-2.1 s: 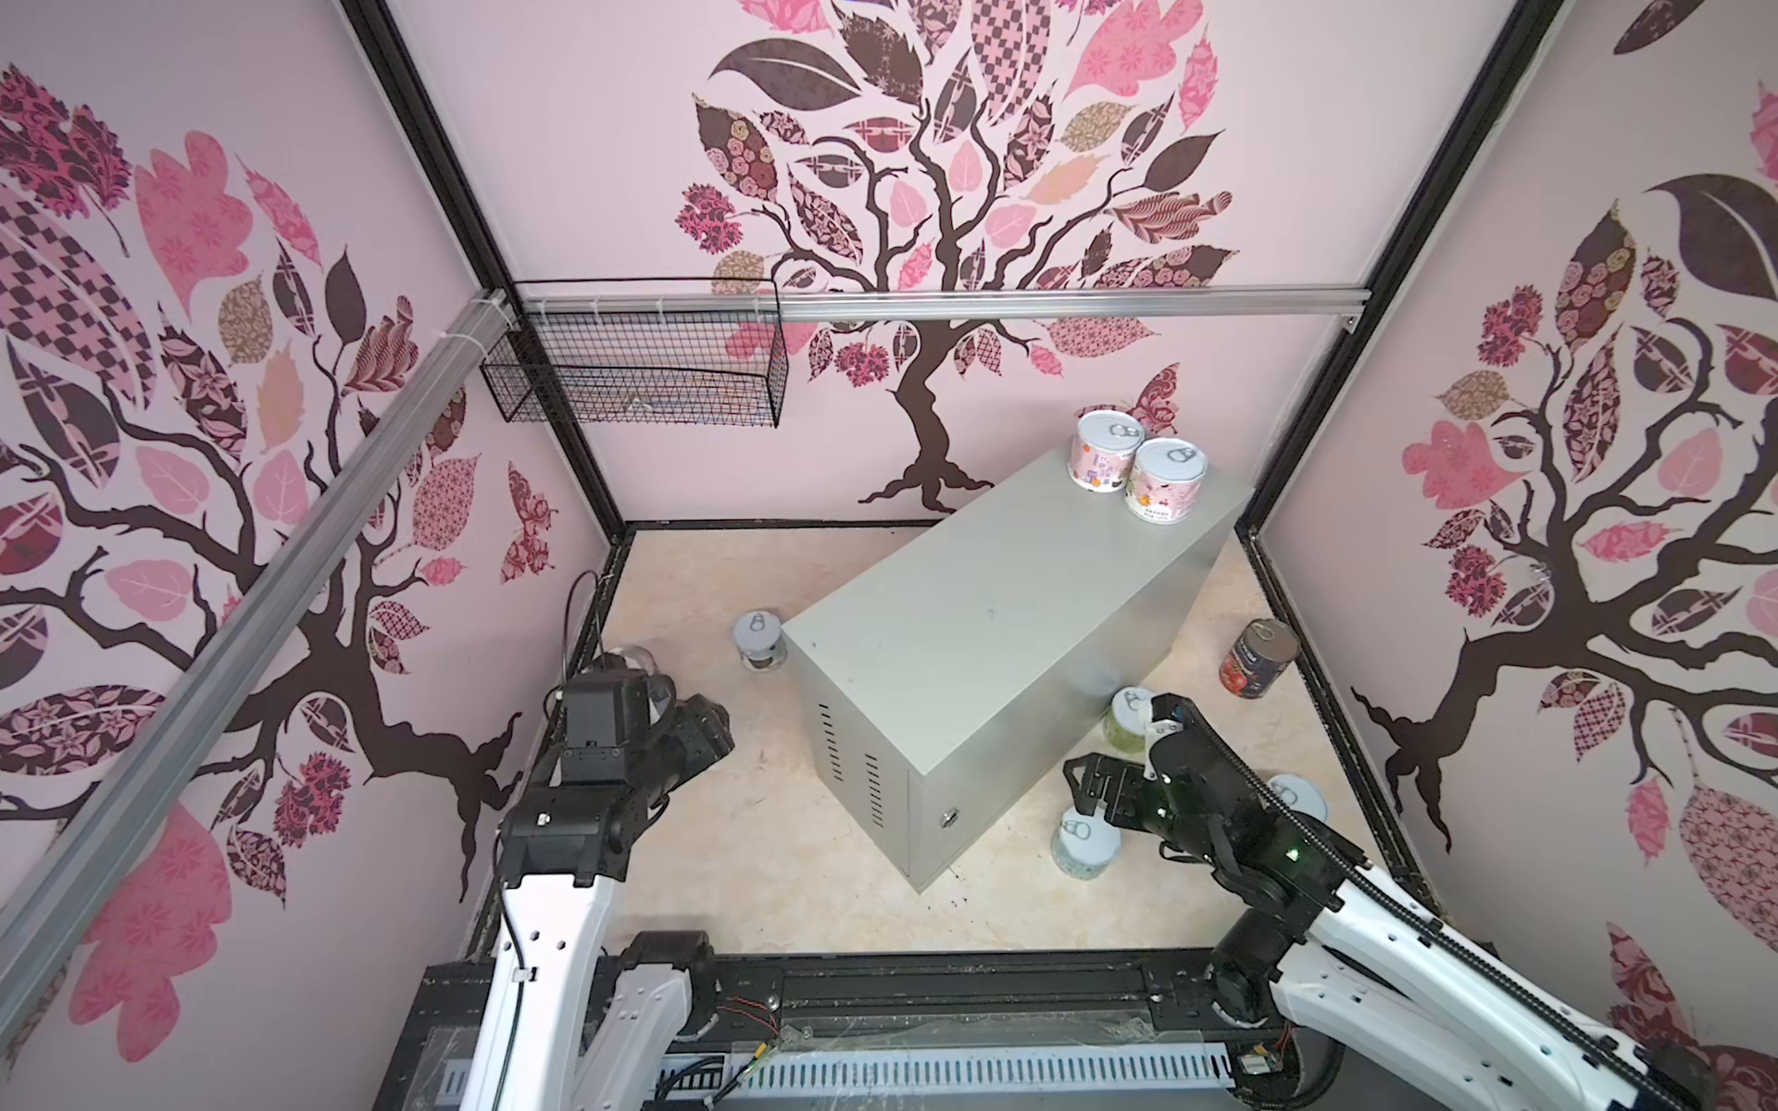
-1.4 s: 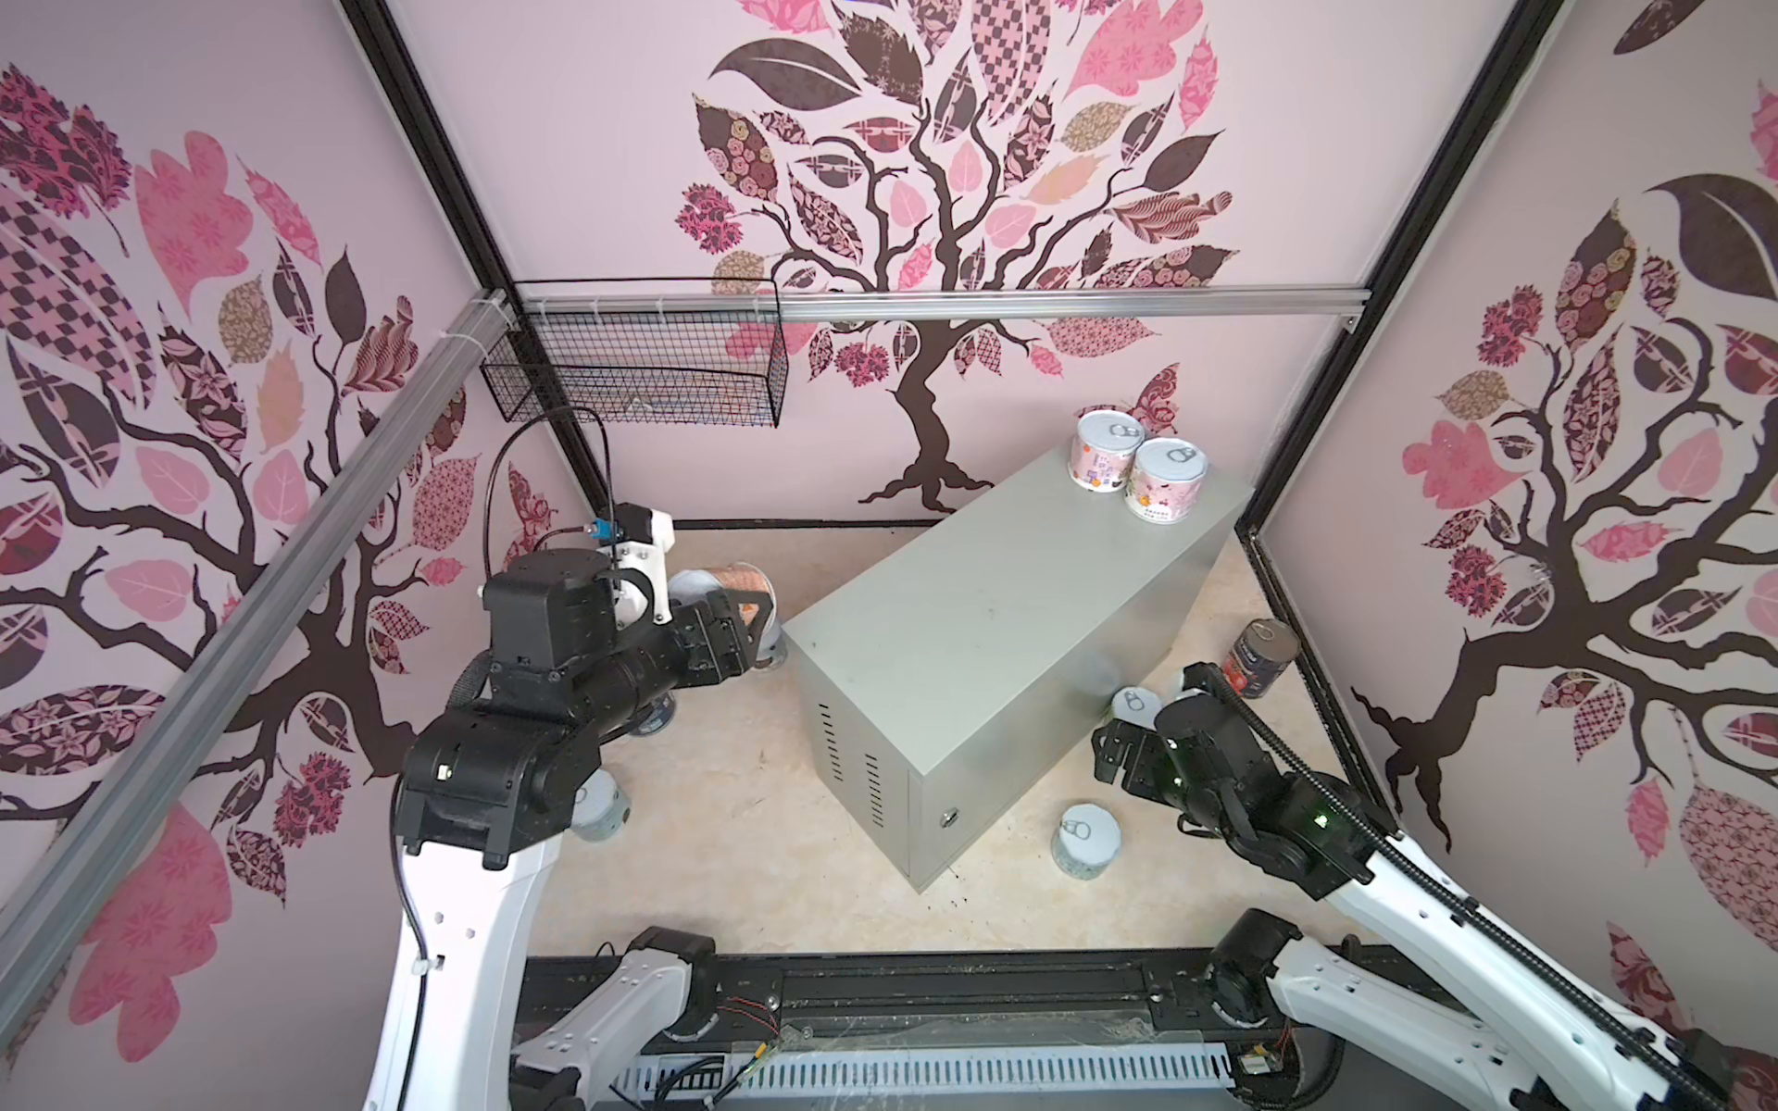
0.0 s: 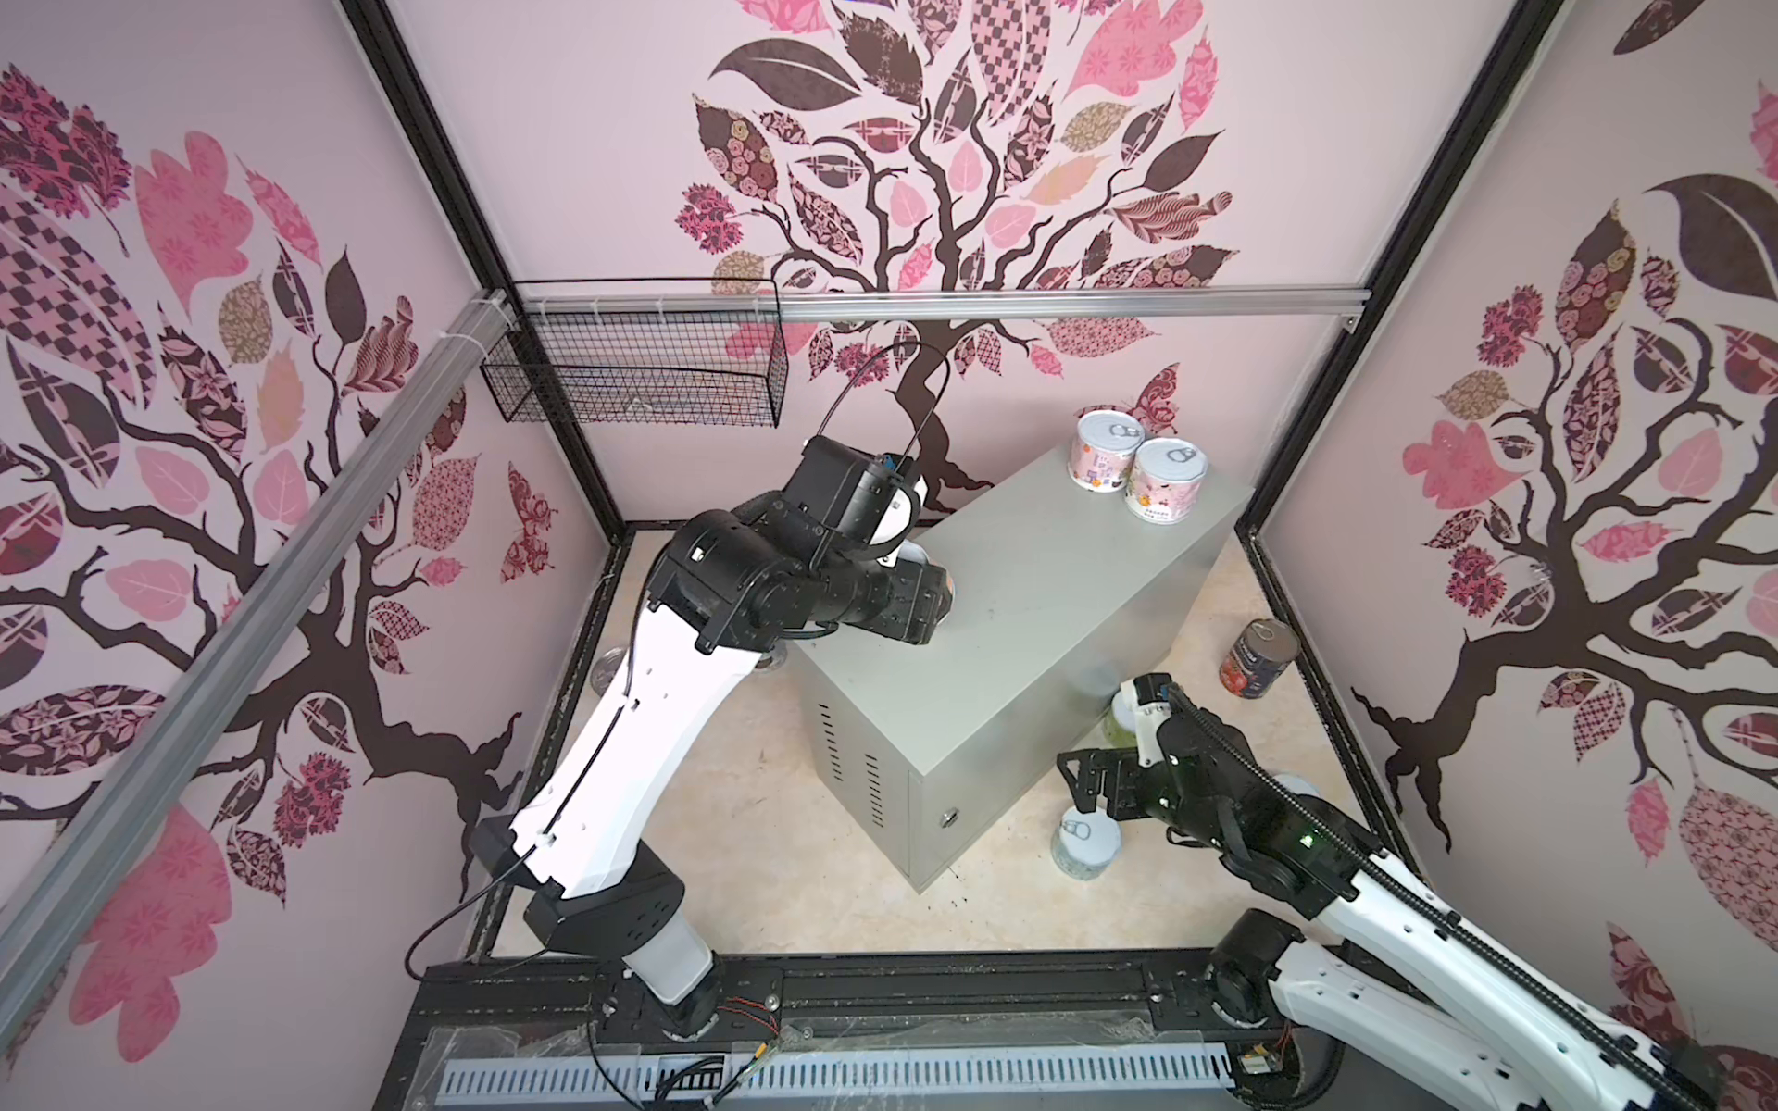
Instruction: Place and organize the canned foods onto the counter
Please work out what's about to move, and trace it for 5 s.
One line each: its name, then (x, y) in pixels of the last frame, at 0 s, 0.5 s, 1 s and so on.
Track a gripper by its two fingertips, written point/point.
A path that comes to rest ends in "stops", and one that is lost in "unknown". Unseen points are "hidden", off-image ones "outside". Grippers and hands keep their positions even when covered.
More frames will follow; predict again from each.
orange-label can: (903, 580) (933, 583) (941, 586) (938, 586) (938, 582) (946, 565) (992, 532) (1041, 501) (1059, 484) stops
left gripper: (950, 603)/(920, 561) (975, 603)/(936, 564) (976, 606)/(933, 570) (965, 612)/(918, 576) (968, 609)/(916, 573) (976, 583)/(926, 552) (1020, 549)/(972, 518) (1066, 514)/(1018, 487) (1087, 496)/(1036, 469) (1086, 501)/(1030, 469) (1070, 506)/(1014, 469)

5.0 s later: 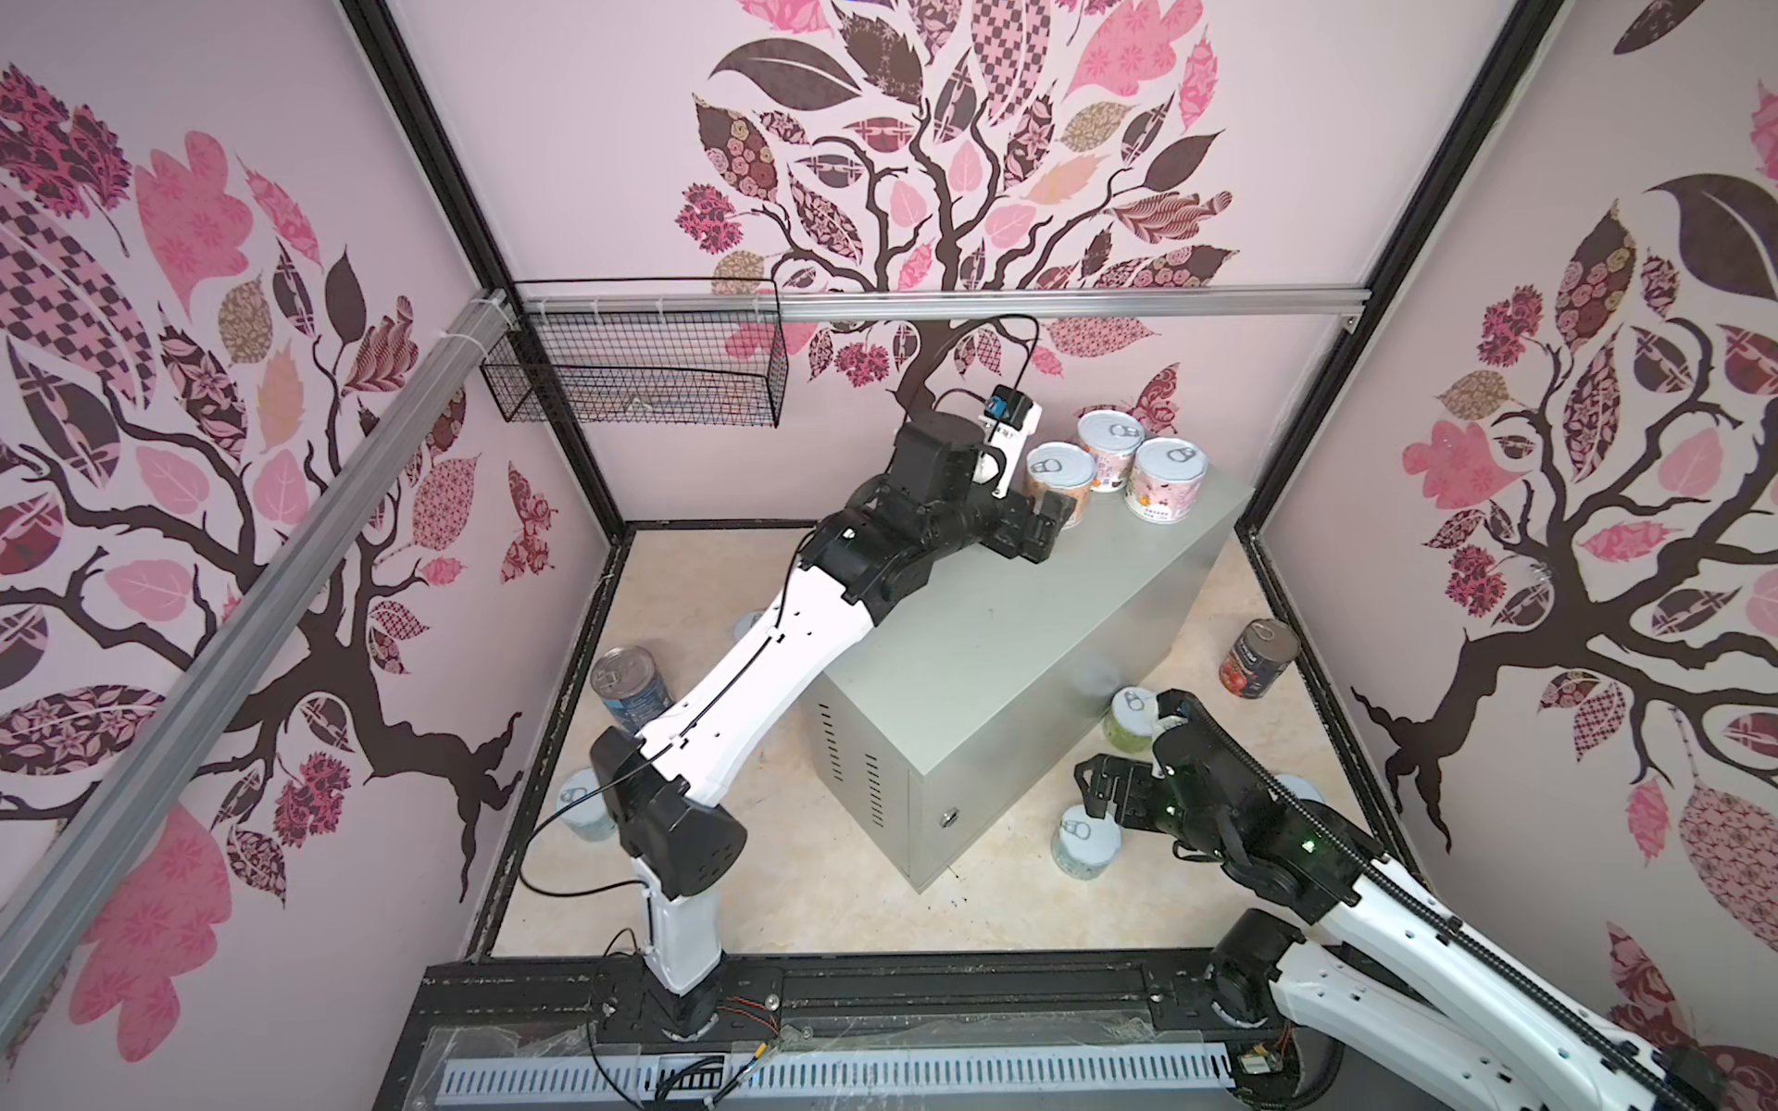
teal-label can: (1086, 842) (1086, 842) (1086, 842) (1086, 842) (1086, 842) (1081, 844) (1081, 844) (1075, 794) (1128, 743) (1206, 680) (1220, 572)
left gripper: (1070, 506)/(1014, 469) (942, 544)/(903, 539) (836, 661)/(803, 667) (811, 693)/(777, 703) (786, 725)/(750, 739) (781, 739)/(745, 753) (783, 739)/(747, 753) (792, 744)/(756, 755) (785, 735)/(749, 746) stops
right gripper: (1075, 769)/(1089, 808) (1070, 783)/(1084, 819) (1061, 808)/(1084, 842) (1053, 828)/(1093, 844) (1045, 847)/(1103, 847) (1047, 842)/(1108, 853) (1050, 842)/(1108, 853) (1036, 805)/(1103, 803) (1085, 759)/(1156, 756) (1150, 692)/(1231, 696) (1164, 583)/(1247, 589)

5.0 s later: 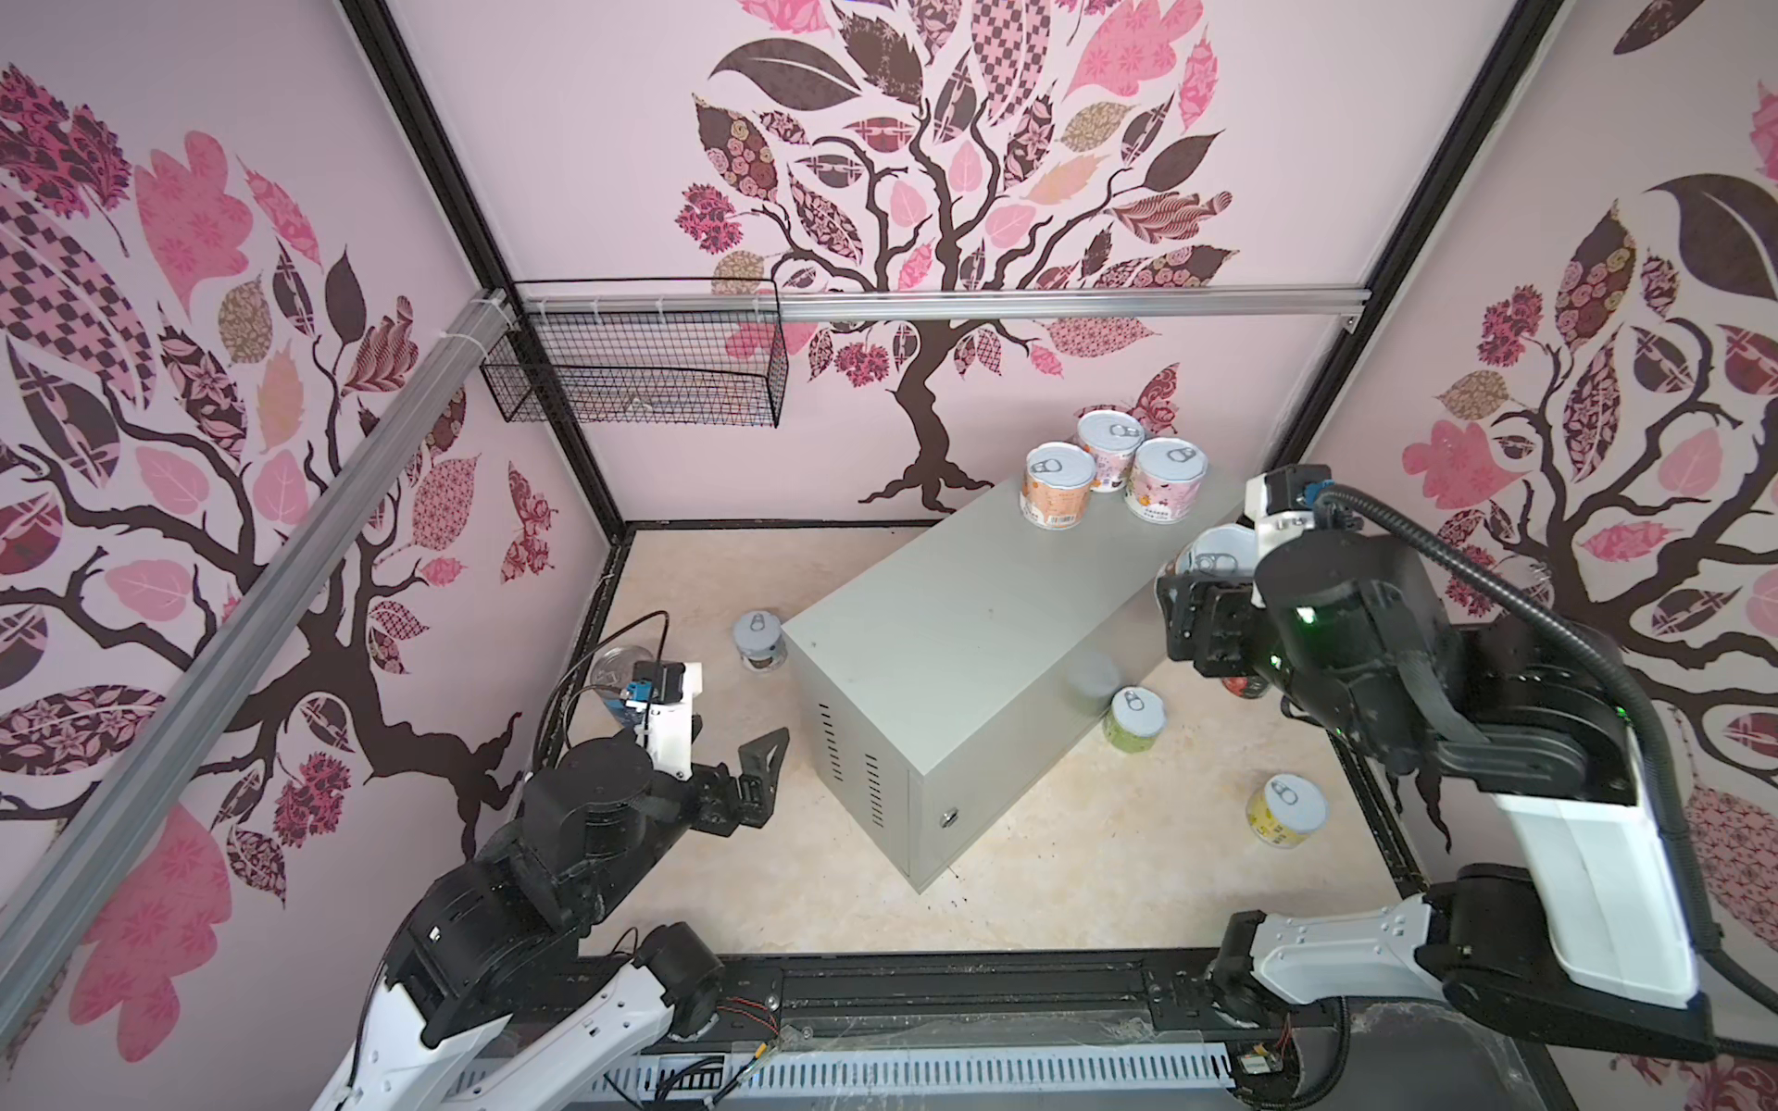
teal-label can: (1220, 572) (1145, 519) (1120, 508) stops
left gripper: (789, 728)/(750, 742) (797, 728)/(761, 739) (806, 728)/(770, 739) (808, 728)/(773, 737) (821, 692)/(786, 699) (841, 633)/(803, 637) (885, 580)/(847, 578) (964, 539)/(931, 523) (1029, 502)/(997, 483) (1036, 491)/(1001, 474) (1008, 466)/(970, 456)
right gripper: (1164, 583)/(1247, 589) (1103, 525)/(1170, 536) (1081, 500)/(1145, 528) (1077, 496)/(1145, 528) (1083, 494)/(1145, 530) (1097, 492)/(1147, 534) (1109, 508)/(1147, 552) (1119, 550)/(1147, 593) (1125, 578)/(1147, 619) (1126, 581)/(1148, 624) (1128, 592)/(1150, 639)

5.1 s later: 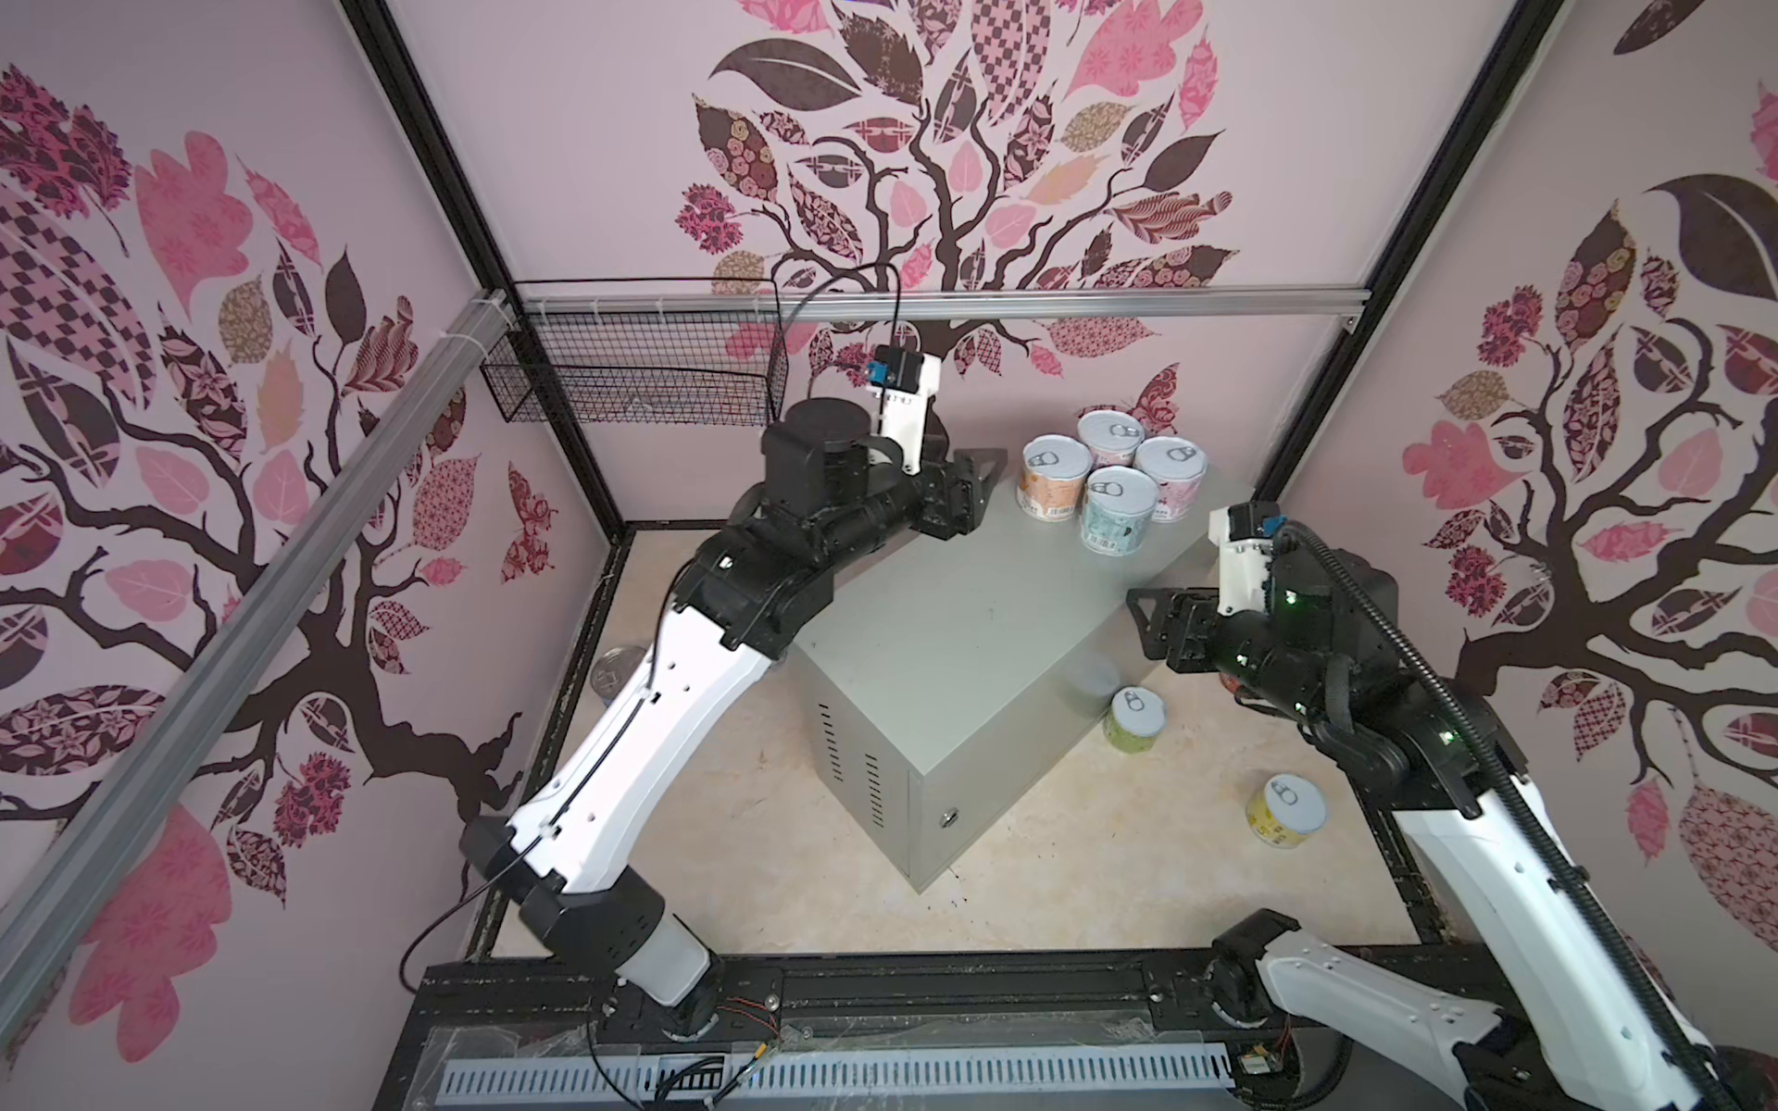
pale blue can with brown picture: hidden (758, 639) (758, 639) (758, 639) (758, 639) (761, 642) (761, 642) (763, 642) (762, 640) (755, 620) (741, 594)
left gripper: (1003, 461)/(964, 453) (828, 517)/(819, 500) (767, 594)/(745, 558) (784, 630)/(764, 589) (786, 639)/(764, 605) (795, 622)/(733, 650) (792, 625)/(731, 650) (793, 625)/(732, 650) (793, 623)/(732, 648) (786, 610)/(731, 619) (773, 596)/(727, 579)
right gripper: (1128, 594)/(1150, 642) (1136, 653)/(1170, 714) (1128, 736)/(1164, 800) (1091, 771)/(1127, 820) (1072, 778)/(1106, 822) stops

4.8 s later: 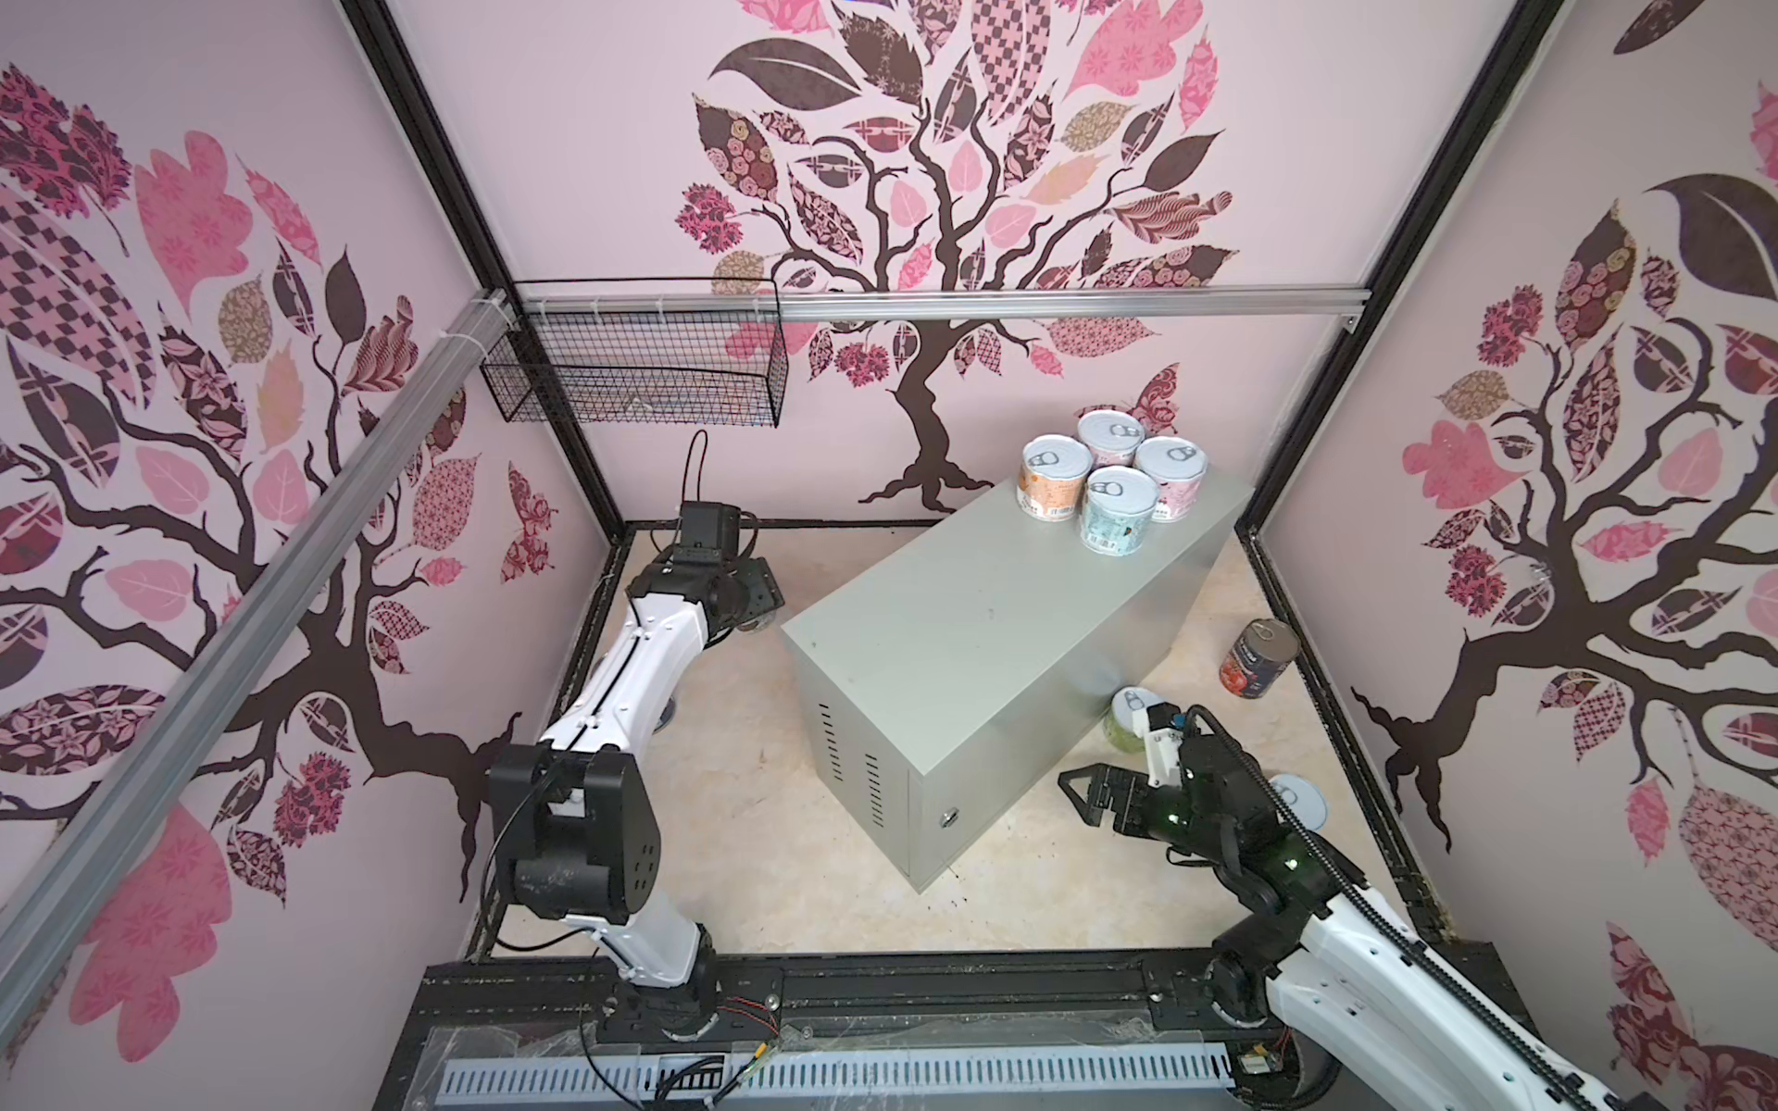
pale blue can with brown picture: (750, 603) (731, 583) (725, 586) (769, 542) (872, 554) (933, 576) (958, 580) (967, 580) (964, 580) (967, 580) (960, 567)
left gripper: (781, 600)/(731, 594) (764, 592)/(722, 561) (756, 594)/(722, 555) (804, 557)/(773, 518) (906, 575)/(873, 534) (971, 599)/(933, 557) (996, 599)/(954, 561) (1008, 595)/(961, 561) (998, 600)/(946, 566) (1000, 600)/(947, 567) (989, 586)/(938, 553)

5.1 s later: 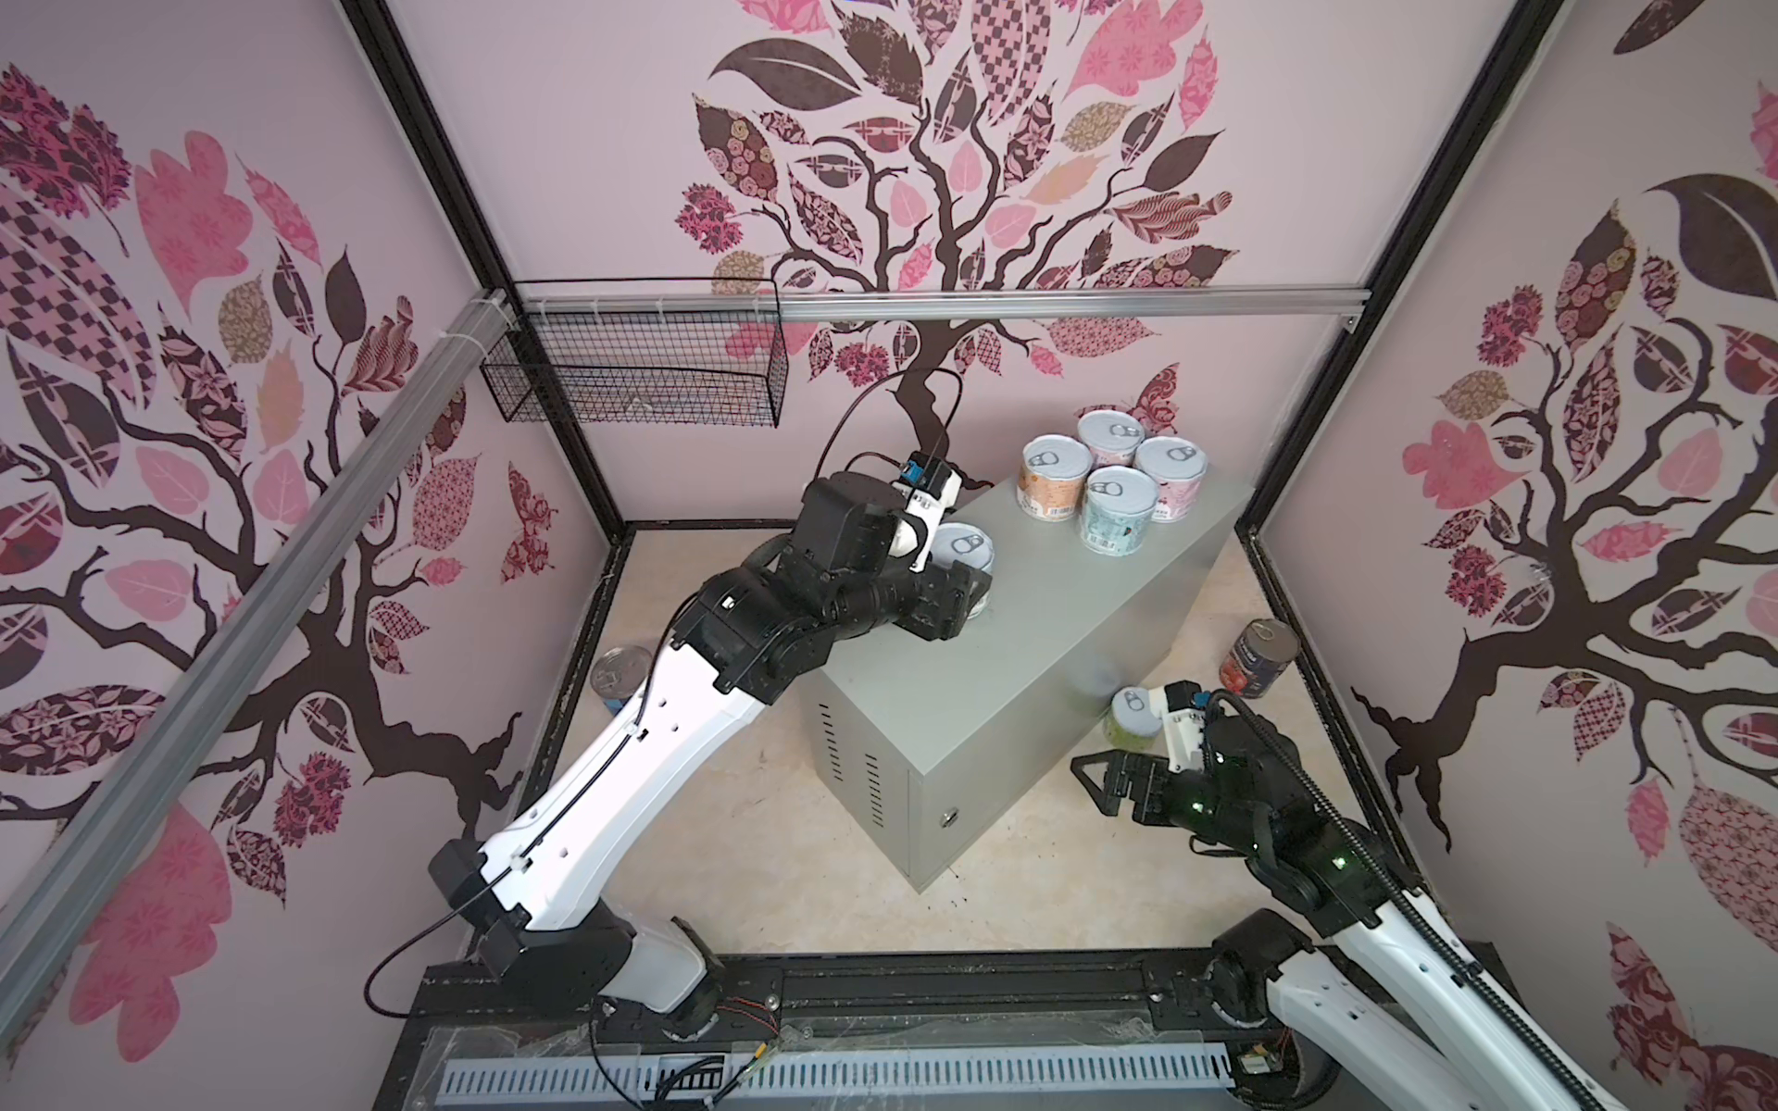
pale blue can with brown picture: (959, 564) (989, 531) (1003, 510) stops
left gripper: (986, 583)/(936, 550) (1017, 548)/(969, 517) (1031, 526)/(983, 496) (1033, 515)/(983, 487) (1034, 524)/(973, 491) (943, 553)/(905, 544) (804, 639)/(789, 617) (784, 735)/(762, 697) stops
right gripper: (1070, 761)/(1106, 811) (1067, 763)/(1103, 811) (1063, 767)/(1100, 814) (1059, 769)/(1095, 814) (1069, 764)/(1100, 809) (1103, 746)/(1116, 780) (1108, 724)/(1104, 765) (1106, 696)/(1119, 748) (1114, 698)/(1135, 748) (1124, 701)/(1151, 749) (1128, 700)/(1159, 750)

